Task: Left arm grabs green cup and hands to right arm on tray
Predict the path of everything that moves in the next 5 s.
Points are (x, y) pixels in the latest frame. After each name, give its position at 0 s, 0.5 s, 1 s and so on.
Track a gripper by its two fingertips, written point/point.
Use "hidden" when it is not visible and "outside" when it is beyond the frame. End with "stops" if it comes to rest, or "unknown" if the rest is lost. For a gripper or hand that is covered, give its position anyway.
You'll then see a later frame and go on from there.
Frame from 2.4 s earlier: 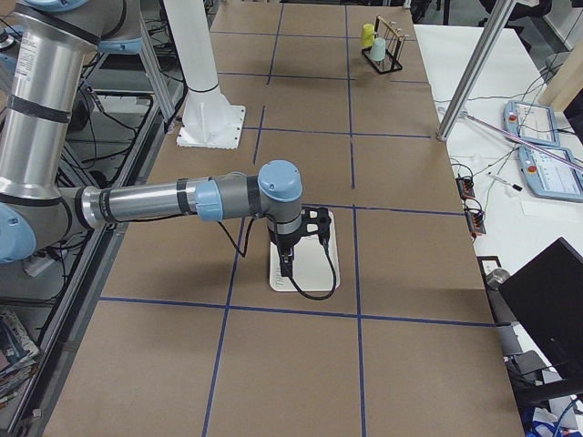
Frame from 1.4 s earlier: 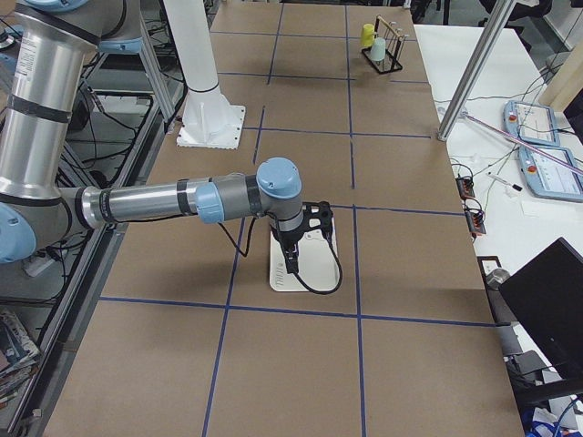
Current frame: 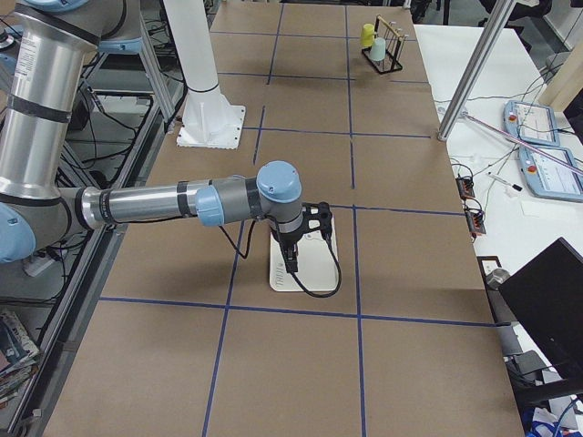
pale green cup: (377, 49) (377, 49) (377, 49) (377, 49) (377, 49) (377, 49) (378, 48) (380, 47) (380, 44) (377, 29) (370, 37)
robot's left gripper: outside outside (348, 4)/(349, 11) (363, 23)/(367, 33) (372, 34)/(378, 44) (375, 38)/(381, 49) (375, 43)/(380, 53) (375, 45)/(380, 54) (379, 40)/(382, 47) (374, 24)/(379, 31) (368, 26)/(372, 31)
robot's right gripper: (291, 238)/(294, 268) (291, 237)/(293, 267) (291, 237)/(293, 267) (290, 237)/(293, 267) (290, 237)/(292, 266) (290, 237)/(292, 266) (290, 237)/(292, 266) (289, 236)/(292, 266) (289, 233)/(291, 263) (288, 232)/(291, 261) (293, 215)/(294, 243)

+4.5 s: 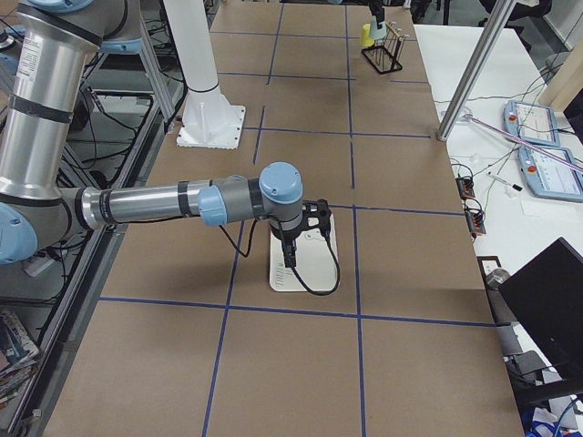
pale green cup: (377, 29) (370, 37) (359, 47) (340, 62) (321, 77) (310, 77) (299, 77) (291, 77) (285, 77) (279, 77) (274, 76)
robot's left gripper: (374, 24)/(379, 31) (367, 26)/(372, 31) (360, 45)/(365, 46) (342, 62)/(348, 57) (319, 80)/(324, 71) (300, 87)/(305, 75) (293, 82)/(300, 69) (287, 79)/(295, 65) (279, 80)/(287, 67) (271, 81)/(280, 68) (270, 81)/(279, 68)
robot's right gripper: (288, 232)/(291, 261) (293, 214)/(295, 243) (309, 172)/(309, 198) (307, 138)/(309, 162) (306, 119)/(305, 144) (298, 101)/(295, 126) (284, 76)/(280, 99) (281, 64)/(277, 86) (282, 61)/(278, 83) (280, 60)/(276, 82) (276, 60)/(273, 79)

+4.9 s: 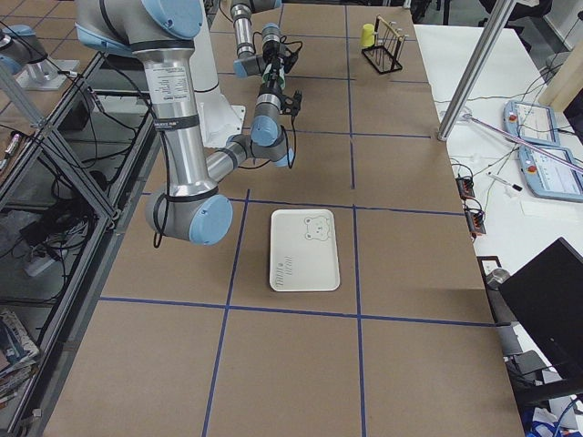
pale green cup: (274, 76) (273, 76) (272, 75) (276, 81) (284, 94) (307, 134) (324, 170) (336, 200) (346, 227) (343, 225) (333, 227)
robot's left gripper: (270, 81)/(279, 68) (270, 81)/(278, 68) (270, 82)/(279, 68) (270, 83)/(282, 63) (279, 81)/(290, 61) (292, 83)/(302, 63) (315, 87)/(325, 70) (330, 94)/(338, 85) (335, 80)/(342, 81) (339, 61)/(344, 69) (344, 48)/(346, 58)
robot's right gripper: (277, 60)/(273, 80) (273, 66)/(272, 71) (273, 69)/(272, 70) (274, 72)/(274, 73) (282, 88)/(282, 88) (305, 126)/(305, 127) (331, 173)/(331, 174) (352, 202)/(352, 203) (342, 217)/(342, 218) (343, 220)/(343, 221) (329, 216)/(329, 216)

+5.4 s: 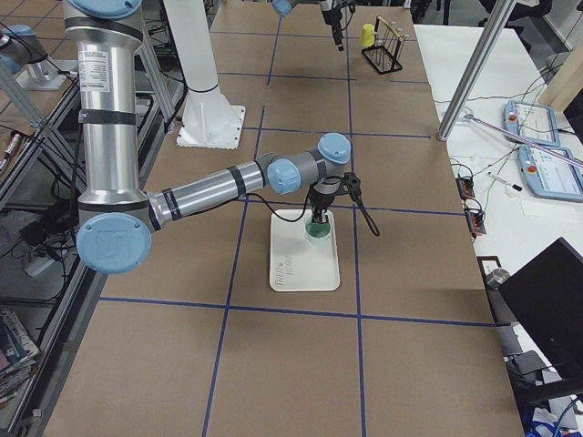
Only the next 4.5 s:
robot's left gripper: (341, 41)/(342, 52) (336, 30)/(335, 41) (334, 28)/(333, 38) (332, 27)/(331, 37) (332, 22)/(329, 32) (328, 4)/(323, 13) outside/(320, 3) stops
robot's right gripper: (314, 220)/(315, 221) (307, 224)/(308, 224) (306, 227)/(306, 229) (304, 222)/(308, 231) (315, 201)/(323, 223) (316, 211)/(321, 238) (295, 225)/(299, 254) (289, 231)/(291, 260) stops

